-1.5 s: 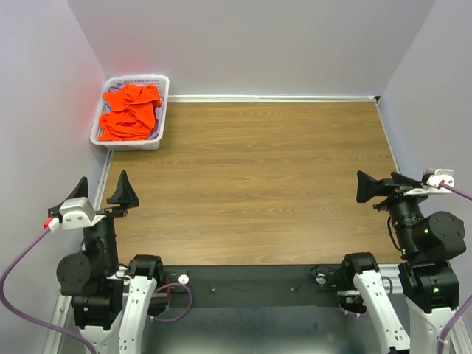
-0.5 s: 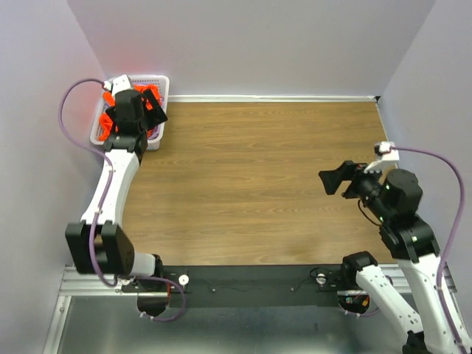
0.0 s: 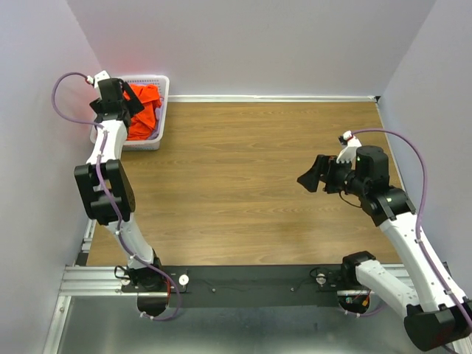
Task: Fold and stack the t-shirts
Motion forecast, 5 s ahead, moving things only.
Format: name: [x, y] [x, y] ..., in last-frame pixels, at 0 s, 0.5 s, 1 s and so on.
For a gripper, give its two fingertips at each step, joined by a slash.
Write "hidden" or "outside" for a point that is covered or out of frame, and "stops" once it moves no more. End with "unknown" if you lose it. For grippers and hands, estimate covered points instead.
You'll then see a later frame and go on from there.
orange t-shirt: [131, 113] [131, 113] [131, 112] [133, 110] [145, 97] [195, 86] [275, 154] [303, 185] stops
robot's left gripper: [115, 117]/[135, 105] [133, 113]/[146, 106] [151, 115]/[151, 115] [139, 76]/[139, 76] [179, 59]/[179, 59] [220, 38]/[220, 38] [336, 128]/[344, 136] [278, 146]/[293, 153] [238, 161]/[247, 162] [230, 165]/[237, 165] [223, 173]/[230, 174]
robot's right gripper: [299, 178]/[319, 178] [295, 181]/[314, 180] [291, 186]/[308, 183] [292, 181]/[309, 176] [298, 169]/[318, 167] [311, 160]/[333, 162] [355, 153]/[379, 164] [347, 156]/[371, 166] [318, 166]/[341, 174] [333, 138]/[340, 142] [317, 133]/[323, 136]

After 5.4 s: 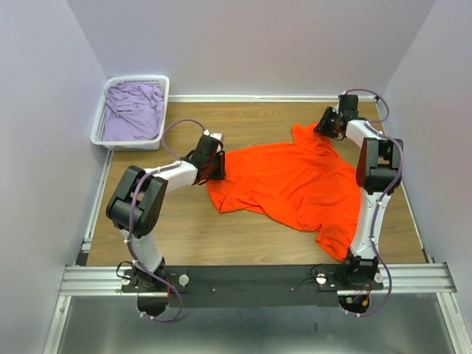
orange t-shirt: [303, 187] [304, 182] [298, 173] [293, 171] [291, 171] [291, 171] [291, 171] [284, 173] [275, 182] stops
robot's left gripper: [217, 175]/[224, 175] [217, 165]/[224, 166] [212, 145]/[221, 144] [193, 144]/[211, 143] [169, 147]/[190, 144] [167, 157]/[188, 155] [166, 158]/[187, 156] [160, 159]/[182, 155] [156, 159]/[177, 155] [164, 160]/[185, 157] [210, 159]/[228, 162]
robot's right gripper: [315, 131]/[320, 134] [331, 124]/[337, 128] [330, 113]/[338, 118] [304, 112]/[315, 116] [244, 152]/[250, 151] [234, 157]/[238, 155] [232, 161]/[232, 161] [212, 201]/[212, 201] [201, 243]/[202, 241] [235, 196]/[248, 189] [315, 139]/[322, 140]

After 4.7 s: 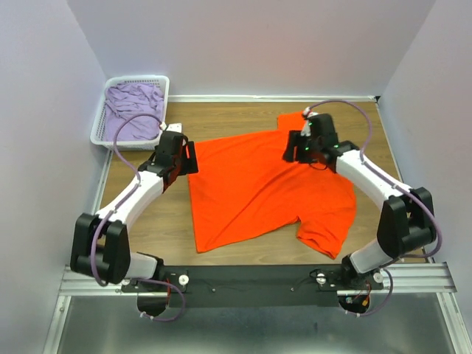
orange t-shirt: [273, 184] [273, 184] [273, 184] [277, 182] [265, 190] [264, 190] [264, 190] [270, 178] [278, 163] [282, 156] [282, 156]
robot's left gripper: [174, 166]/[194, 164] [243, 160]/[257, 165] [249, 182]/[261, 189] [247, 189]/[259, 196] [235, 194]/[248, 202] [202, 166]/[219, 167] [201, 177]/[219, 177] [210, 163]/[226, 164] [216, 130]/[232, 129] [189, 151]/[209, 150] [194, 203]/[212, 202]
robot's right gripper: [282, 158]/[296, 158] [322, 132]/[325, 133] [314, 130]/[314, 130] [318, 119]/[319, 119] [324, 122]/[330, 126] [311, 133]/[318, 136] [302, 151]/[312, 153] [308, 171]/[317, 175] [320, 145]/[331, 153] [332, 154]/[352, 166] [337, 178]/[358, 190]

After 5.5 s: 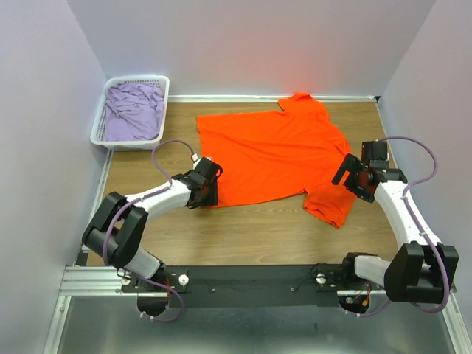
orange t-shirt: [282, 156] [282, 156] [282, 156] [281, 157] [275, 160] [275, 160] [275, 160] [275, 159] [276, 157] [287, 152] [297, 147]
robot's left gripper: [201, 203]/[214, 202] [203, 203]/[215, 203] [203, 205]/[214, 205] [212, 206]/[212, 206] [199, 206]/[199, 206] [200, 205]/[200, 205] [200, 205]/[200, 205] [200, 204]/[200, 204] [198, 172]/[198, 172] [185, 50]/[185, 50] [127, 43]/[127, 43]
robot's right gripper: [336, 183]/[357, 195] [336, 183]/[357, 195] [336, 183]/[357, 196] [337, 185]/[358, 197] [338, 203]/[353, 212] [334, 211]/[343, 218] [330, 220]/[339, 228] [327, 224]/[332, 228] [337, 189]/[337, 189] [382, 77]/[382, 77] outside

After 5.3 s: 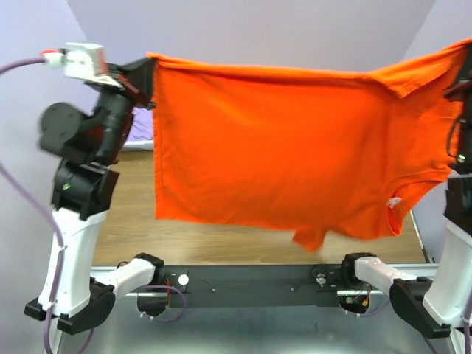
orange t-shirt: [302, 144] [291, 162] [279, 180] [271, 192] [272, 192] [271, 198] [271, 200] [270, 202] stops
robot's left gripper: [153, 56]/[153, 56] [204, 139]/[204, 139] [202, 125]/[202, 125] [201, 121]/[201, 121] [202, 126]/[202, 126] [201, 132]/[201, 132] [197, 135]/[197, 135] [197, 152]/[197, 152] [195, 149]/[195, 149] [193, 151]/[193, 151] [192, 153]/[192, 153]
robot's right gripper: [471, 39]/[471, 39] [342, 127]/[342, 127] [329, 126]/[329, 126] [332, 123]/[332, 123] [336, 128]/[336, 128] [334, 146]/[334, 146] [336, 152]/[336, 152] [329, 183]/[329, 183] [327, 183]/[327, 183] [326, 190]/[326, 190] [326, 190]/[326, 190]

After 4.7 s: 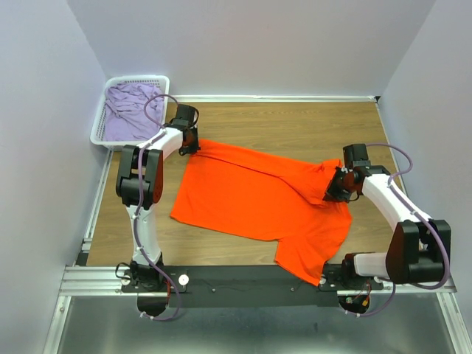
orange t-shirt: [269, 204] [268, 204] [268, 206] [266, 206] [265, 204] [265, 202] [265, 199] [268, 193] stops
robot's left gripper: [193, 152]/[193, 152] [191, 151]/[191, 151] [188, 160]/[190, 160] [180, 148]/[194, 146] [190, 152]/[198, 151] [191, 149]/[199, 148] [188, 148]/[195, 146] [189, 144]/[201, 141] [181, 135]/[196, 132] [170, 168]/[190, 166] [165, 168]/[185, 165]
robot's right gripper: [325, 198]/[325, 198] [328, 184]/[328, 184] [329, 196]/[331, 197] [331, 165]/[344, 174] [335, 156]/[339, 161] [334, 157]/[334, 157] [343, 159]/[343, 159] [345, 146]/[347, 149] [326, 141]/[333, 144] [284, 174]/[298, 172] [292, 174]/[306, 171]

